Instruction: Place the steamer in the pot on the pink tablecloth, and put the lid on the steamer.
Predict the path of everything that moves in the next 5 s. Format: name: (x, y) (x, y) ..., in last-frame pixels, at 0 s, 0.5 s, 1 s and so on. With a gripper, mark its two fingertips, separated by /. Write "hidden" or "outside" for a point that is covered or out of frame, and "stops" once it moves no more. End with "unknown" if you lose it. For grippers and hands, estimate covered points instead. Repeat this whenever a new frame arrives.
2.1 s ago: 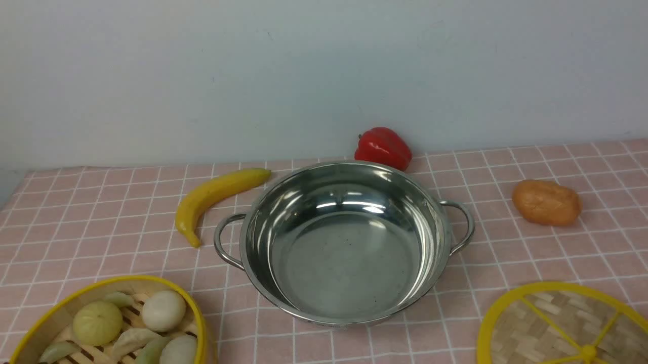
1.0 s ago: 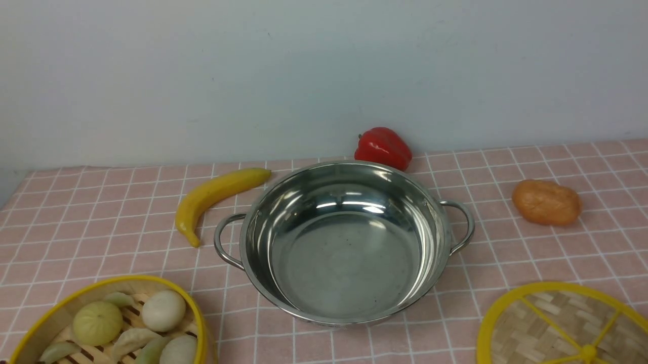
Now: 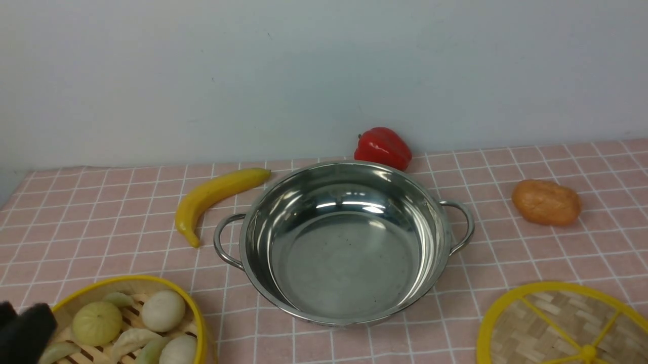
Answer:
yellow-rimmed bamboo steamer with dumplings: (109, 350) (109, 350) (109, 350) (100, 300) (89, 237) (233, 177) (297, 206) (333, 230) (342, 243) stops
robot's left gripper: (12, 314)/(44, 315) outside outside outside (99, 336)/(101, 341) (249, 251)/(249, 256) (299, 281)/(299, 286) (328, 293)/(327, 298) (335, 303)/(334, 309) (327, 252)/(329, 289) (275, 106)/(275, 106)

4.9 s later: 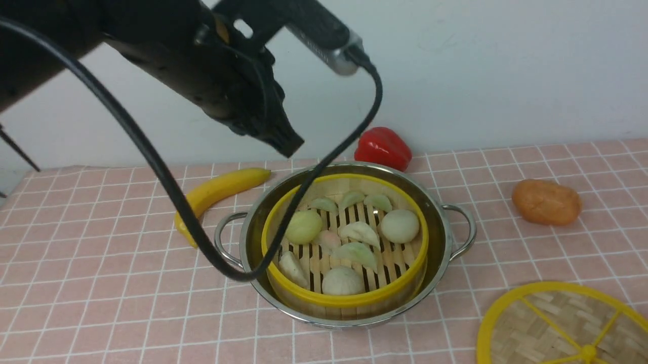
yellow-rimmed woven bamboo lid: (584, 353) (584, 353) (584, 353) (584, 353) (584, 353) (584, 353) (584, 353) (584, 353) (584, 353) (584, 353) (521, 308)
robot's left gripper: (276, 124)/(277, 124) (251, 93)/(252, 93) outside outside outside outside outside outside stops
robot's right gripper: outside outside outside outside outside outside outside (600, 327)/(620, 319) (586, 346)/(606, 337) (579, 356)/(599, 349) (610, 301)/(625, 298)

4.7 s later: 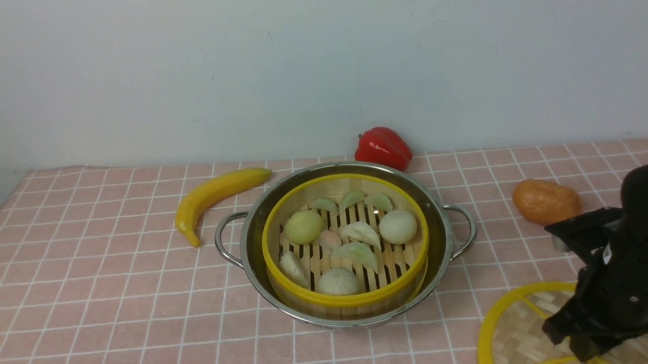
yellow-rimmed woven bamboo lid: (584, 353) (478, 278) (384, 213) (347, 195) (358, 208) (343, 207) (336, 203) (340, 214) (343, 225) (344, 231) (345, 235)
robot's right gripper: (585, 354)/(598, 350) (564, 229)/(578, 224) (388, 188)/(393, 176) (344, 182)/(349, 172) (360, 191)/(366, 181) (342, 194)/(347, 184) (342, 184)/(349, 175) (348, 197)/(355, 187) (344, 210)/(350, 200) (335, 207)/(340, 197) (337, 214)/(342, 204)

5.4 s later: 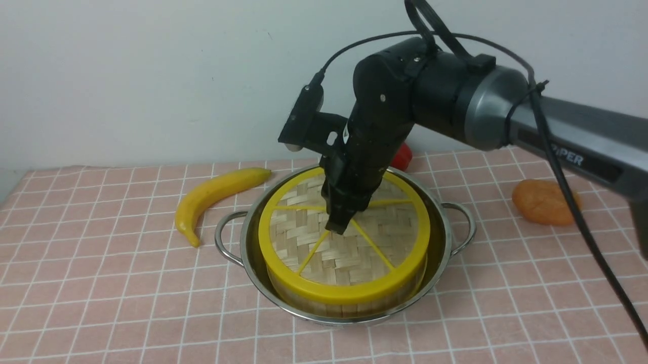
robot's right gripper: (337, 211)/(342, 201) (336, 206)/(340, 196) (333, 207)/(350, 172) (328, 49)/(328, 49) (348, 83)/(349, 83) (645, 220)/outside outside outside outside stops

